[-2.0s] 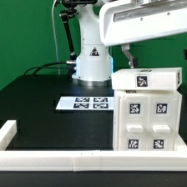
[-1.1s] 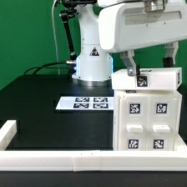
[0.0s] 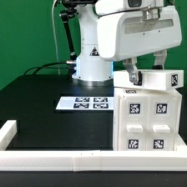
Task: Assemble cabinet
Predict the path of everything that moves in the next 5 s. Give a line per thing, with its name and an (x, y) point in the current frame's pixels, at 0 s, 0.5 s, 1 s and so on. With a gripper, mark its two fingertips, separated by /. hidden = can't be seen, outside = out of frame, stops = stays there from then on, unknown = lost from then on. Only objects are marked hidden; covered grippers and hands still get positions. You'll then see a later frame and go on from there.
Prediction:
gripper: (138, 81)/(156, 75) (133, 81)/(159, 76) (137, 78)/(167, 75) (137, 78)/(165, 76) (140, 77)/(163, 77) (142, 78)/(153, 79) (147, 78)/(146, 81) (150, 77)/(143, 81) (156, 66)/(148, 69) (150, 65)/(154, 65) (138, 64)/(169, 61)

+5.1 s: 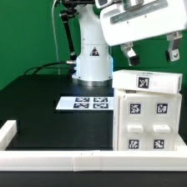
white cabinet body with doors: (147, 122) (147, 122) (147, 122) (147, 122) (147, 122) (145, 122) (142, 121) (144, 121) (146, 121) stops
gripper: (137, 65)/(169, 61) (130, 67)/(173, 62) (134, 70)/(173, 65) (132, 77)/(160, 69) (133, 80)/(157, 72) (135, 79)/(154, 73) (128, 78)/(155, 73) (131, 77)/(160, 75) (134, 76)/(161, 76) (140, 76)/(158, 78) (145, 75)/(155, 78)

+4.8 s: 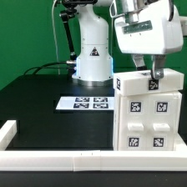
gripper: (143, 76)/(156, 78) (148, 75)/(150, 78) (153, 74)/(144, 78) (155, 74)/(143, 79) (162, 63)/(149, 65) (146, 65)/(161, 65) (138, 68)/(171, 65) (128, 70)/(172, 64) (133, 77)/(171, 69) (133, 82)/(163, 73) (136, 84)/(158, 77)

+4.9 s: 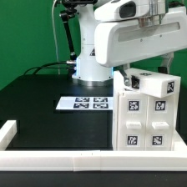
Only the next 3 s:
white cabinet top block: (146, 82) (147, 82) (144, 82) (145, 82) (146, 82) (145, 82) (142, 81)
white cabinet body with doors: (145, 120) (146, 120) (146, 120) (146, 120) (146, 120) (143, 119) (141, 120)
gripper: (133, 84)/(161, 76) (134, 84)/(158, 78) (132, 82)/(160, 79) (133, 81)/(159, 81) (139, 79)/(154, 82) (144, 78)/(147, 83) (145, 77)/(141, 83)

